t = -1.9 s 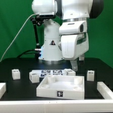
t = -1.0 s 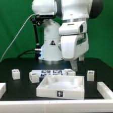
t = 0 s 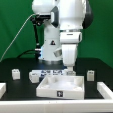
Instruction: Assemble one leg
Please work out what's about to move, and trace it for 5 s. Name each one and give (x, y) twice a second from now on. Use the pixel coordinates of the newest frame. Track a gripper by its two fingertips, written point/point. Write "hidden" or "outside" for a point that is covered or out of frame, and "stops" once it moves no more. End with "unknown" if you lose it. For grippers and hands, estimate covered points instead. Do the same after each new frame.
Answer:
white square tabletop: (62, 87) (62, 87) (62, 87) (61, 86) (61, 86) (64, 87) (72, 89) (82, 92) (83, 93) (84, 94) (84, 94)
gripper: (71, 75)/(72, 71) (68, 80)/(69, 76) (68, 84)/(69, 79) (68, 81)/(69, 81) (68, 81)/(68, 81) (70, 82)/(70, 82) (72, 83)/(72, 83) (79, 86)/(79, 85) (80, 87)/(79, 86) (81, 90)/(78, 84) (81, 90)/(78, 83)

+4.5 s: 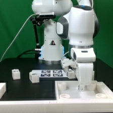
gripper: (81, 90)/(78, 84) (81, 90)/(78, 83) (80, 72)/(79, 68) (77, 73)/(82, 69) (80, 74)/(91, 71) (81, 73)/(96, 71) (80, 73)/(96, 72) (81, 71)/(96, 71) (83, 70)/(98, 70) (83, 75)/(97, 74) (84, 75)/(98, 76)

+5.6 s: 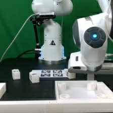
white table leg with tags: (91, 76) (91, 73) (91, 64) (90, 62) (92, 62) (95, 64) (102, 73) (102, 81) (102, 83) (102, 85) (102, 85)
gripper: (88, 75)/(94, 75) (87, 72)/(94, 72) (87, 65)/(94, 64) (85, 63)/(93, 62) (88, 62)/(95, 61) (89, 62)/(96, 62) (97, 73)/(105, 72) (97, 81)/(105, 80) (96, 87)/(105, 85) (94, 87)/(106, 86) (91, 88)/(110, 85)

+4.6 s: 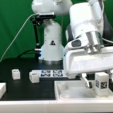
gripper: (92, 88)/(109, 85) (91, 87)/(110, 84) (91, 83)/(110, 79) (94, 83)/outside (98, 82)/(109, 79) (97, 82)/(107, 81) (95, 81)/(105, 82) (97, 80)/(104, 82) (93, 79)/(111, 82) (92, 81)/outside (94, 83)/(112, 81)

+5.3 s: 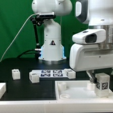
gripper: (96, 83)/(110, 81) (98, 82)/(108, 82) (98, 81)/(106, 83) (99, 81)/(104, 84) (93, 81)/(111, 86) (91, 83)/outside (93, 83)/outside (99, 83)/(108, 83) (98, 83)/(108, 84) (98, 83)/(105, 85) (99, 82)/(104, 85)

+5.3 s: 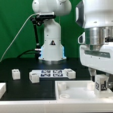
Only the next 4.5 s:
gripper: (96, 82)/(107, 86) (93, 83)/(112, 86) (93, 84)/outside (93, 84)/outside (99, 84)/(108, 83) (96, 83)/(106, 84) (96, 82)/(103, 84) (94, 81)/(105, 86) (93, 81)/outside (91, 83)/outside

